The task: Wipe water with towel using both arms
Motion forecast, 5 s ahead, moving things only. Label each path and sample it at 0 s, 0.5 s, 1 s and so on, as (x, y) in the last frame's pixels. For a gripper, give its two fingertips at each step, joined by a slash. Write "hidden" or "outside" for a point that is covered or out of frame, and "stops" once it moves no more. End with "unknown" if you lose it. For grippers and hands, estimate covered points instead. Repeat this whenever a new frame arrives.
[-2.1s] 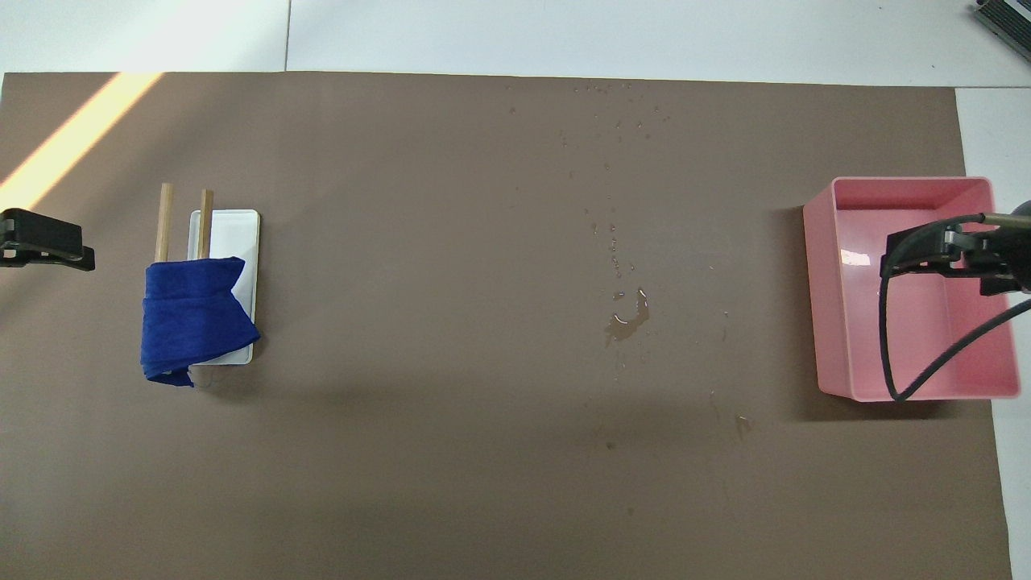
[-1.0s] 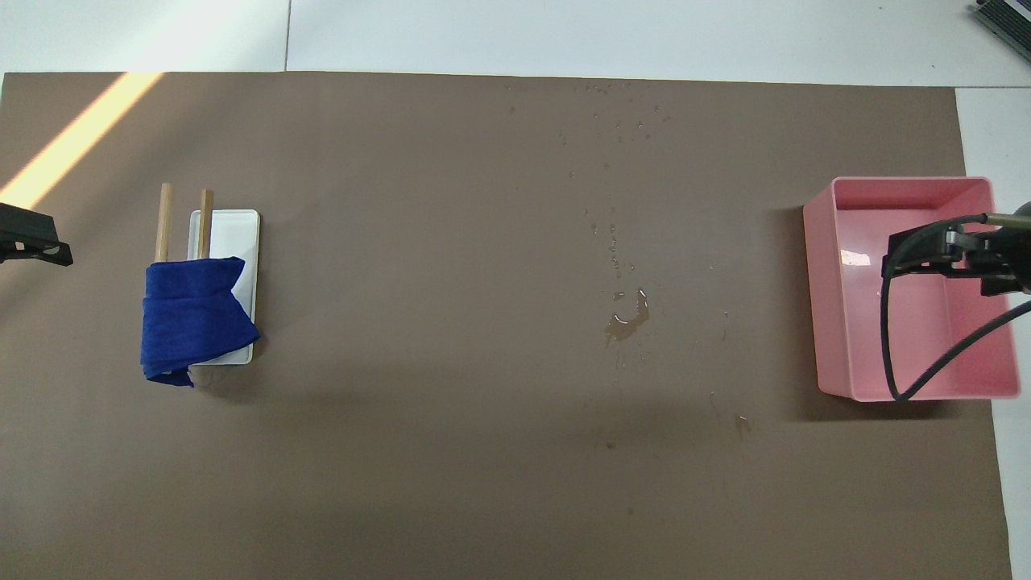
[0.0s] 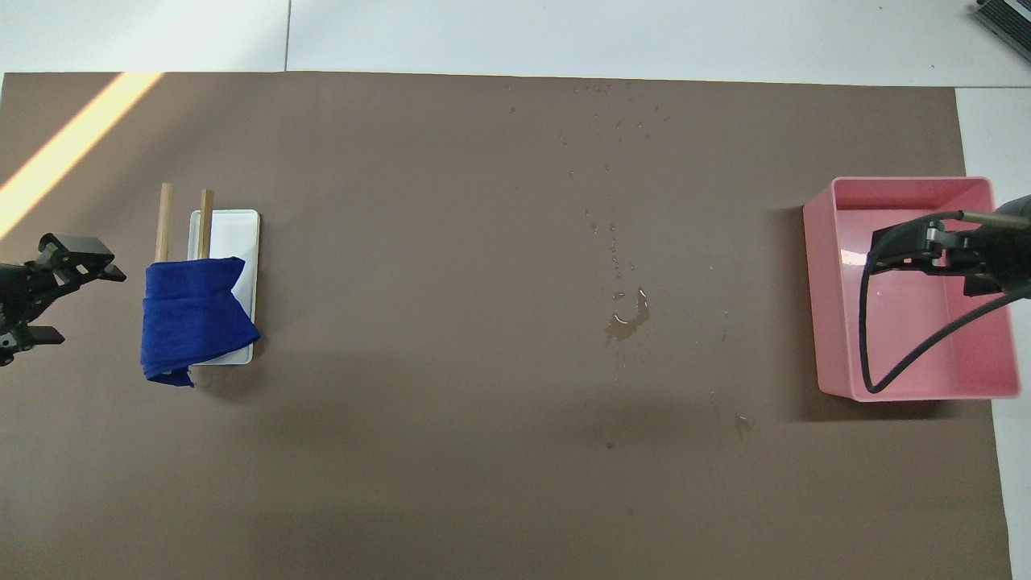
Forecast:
robot's left gripper: (111, 272)/(53, 329) (96, 290)/(23, 325) (102, 297)/(26, 321) (152, 308)/(83, 325) (173, 308)/(113, 321) (167, 315)/(134, 321) (164, 317)/(147, 319) (167, 314)/(138, 319) (169, 311)/(132, 317) (168, 312)/(148, 316) (166, 312)/(146, 315)
robot's right gripper: (964, 284)/(872, 264) (957, 297)/(866, 278) (955, 301)/(864, 282) (955, 302)/(864, 283) (953, 302)/(862, 283) stops

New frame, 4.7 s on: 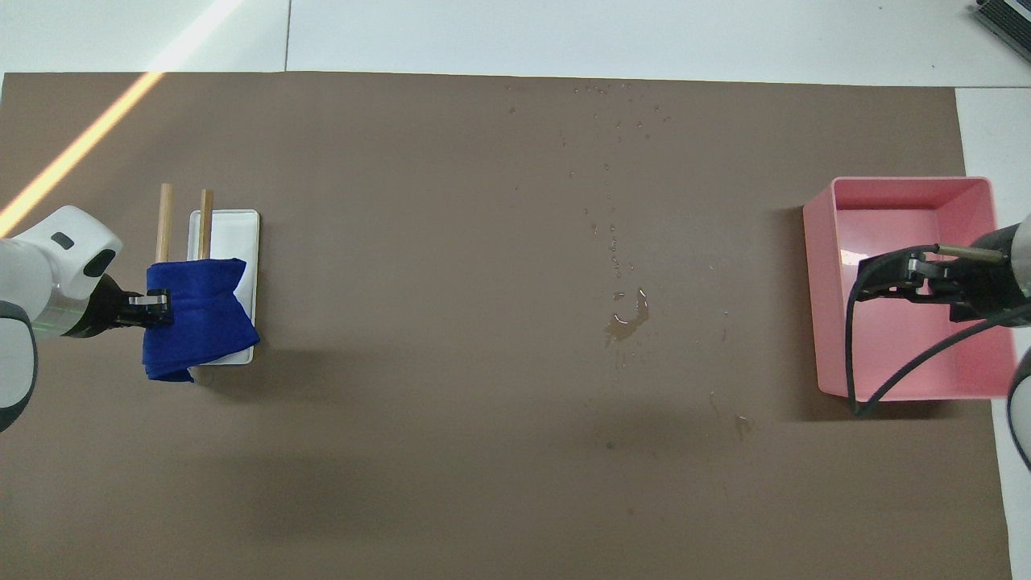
blue towel: (195, 317) (195, 317) (195, 317) (195, 317) (195, 317) (195, 315) (185, 313) (165, 315) (227, 317) (335, 342) (451, 351)
robot's left gripper: (167, 312)/(148, 316) (176, 308)/(135, 315) (170, 311)/(137, 316) (162, 313)/(142, 316) (161, 313)/(142, 315) (151, 312)/(147, 312) (142, 311)/(138, 312) (111, 304)/(106, 306) (183, 297)/(179, 301) (315, 320)/(312, 325) (421, 339)/(420, 344)
robot's right gripper: (951, 310)/(861, 291) (951, 310)/(861, 291) (950, 310)/(861, 291) (950, 311)/(860, 292) (950, 312)/(860, 293) (950, 311)/(860, 292) (950, 310)/(860, 291) (955, 308)/(865, 289) (933, 311)/(847, 283) (800, 317)/(747, 245) (654, 299)/(636, 207)

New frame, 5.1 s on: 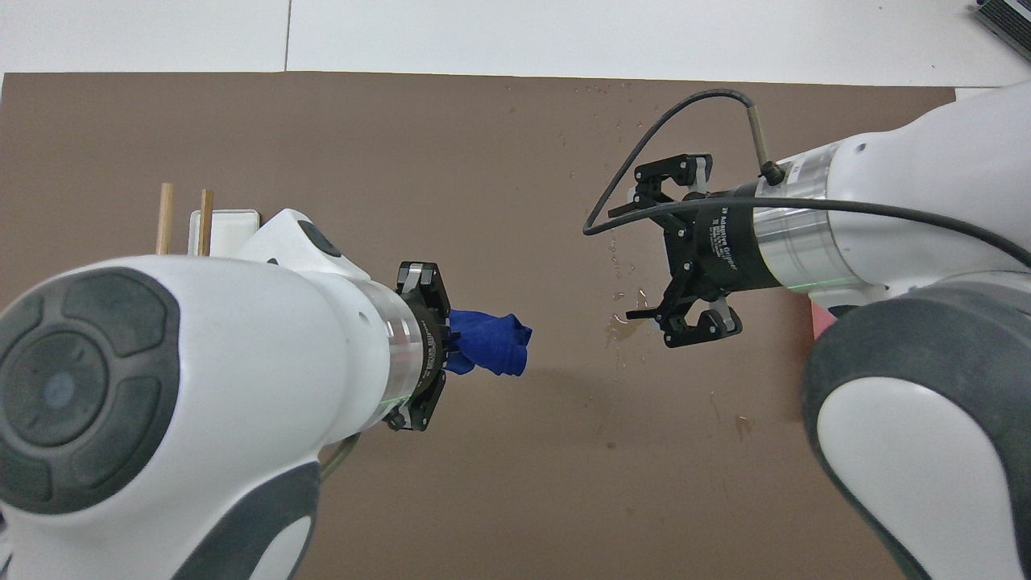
blue towel: (487, 343) (543, 313) (564, 308) (567, 307) (568, 280) (606, 215) (633, 151) (618, 150) (607, 172) (604, 198) (605, 227)
robot's left gripper: (448, 333)/(448, 339) (503, 298)/(504, 304) (533, 284)/(535, 291) (534, 283)/(535, 289) (526, 266)/(531, 325) (456, 270)/(442, 367) (338, 241)/(311, 332) (203, 228)/(161, 313) (157, 248)/(80, 309) (81, 300)/outside (35, 315)/outside
robot's right gripper: (633, 309)/(616, 218) (600, 345)/(582, 259) (570, 349)/(558, 265) (550, 314)/(548, 294) (560, 297)/(559, 283) (618, 206)/(618, 192) (646, 145)/(646, 133) (630, 142)/(629, 133) (621, 174)/(620, 166) (618, 201)/(617, 192) (619, 235)/(617, 227)

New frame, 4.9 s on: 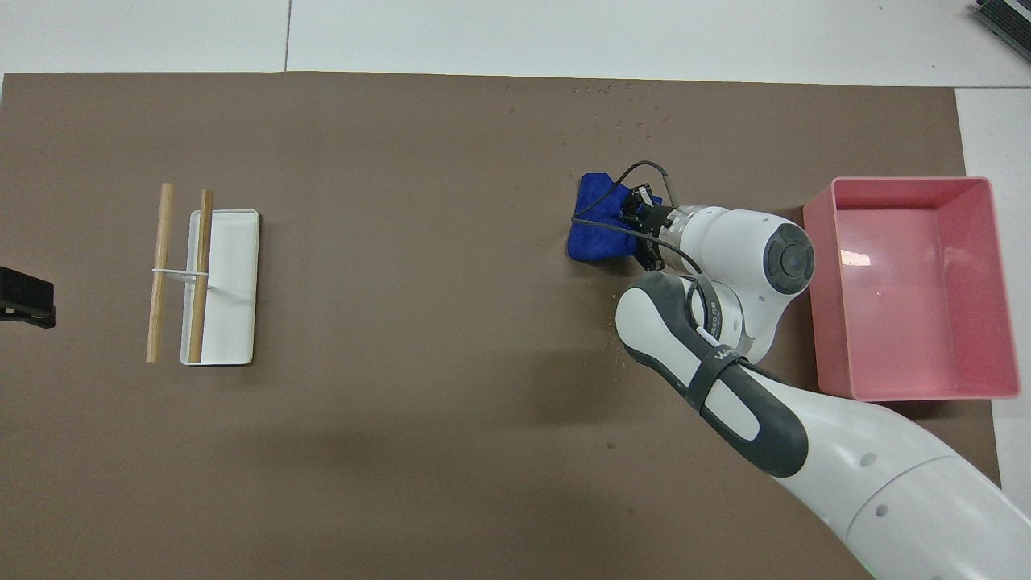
blue towel: (603, 221) (614, 263) (621, 302) (622, 345) (634, 398) (744, 373) (891, 332) (943, 320) (911, 331) (906, 339) (903, 341)
robot's left gripper: (40, 314)/outside (30, 316)/outside outside outside outside outside outside (17, 276)/outside (17, 276)/outside (22, 276)/outside (37, 276)/outside
robot's right gripper: (618, 229)/(616, 220) (631, 274)/(629, 265) (637, 311)/(634, 303) (636, 352)/(632, 343) (642, 400)/(637, 391) (760, 360)/(753, 350) (911, 316)/(903, 307) (958, 308)/(950, 301) (919, 324)/(912, 317) (913, 344)/(894, 324) (957, 339)/(917, 299)

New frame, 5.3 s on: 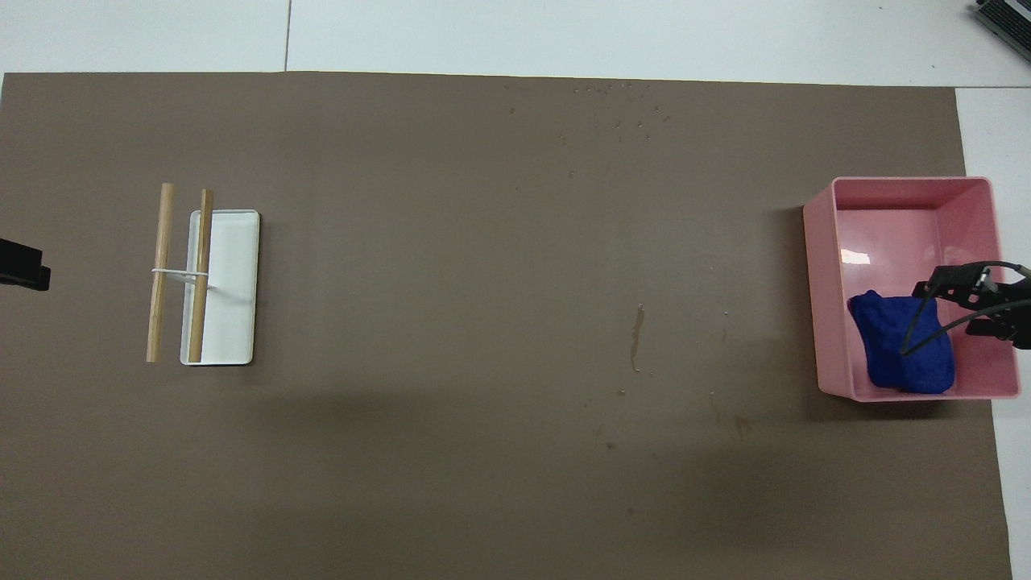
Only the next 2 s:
robot's right gripper: (968, 325)/(916, 291) (925, 313)/(853, 296) (918, 275)/(835, 254) (952, 274)/(863, 250) (957, 277)/(866, 262)

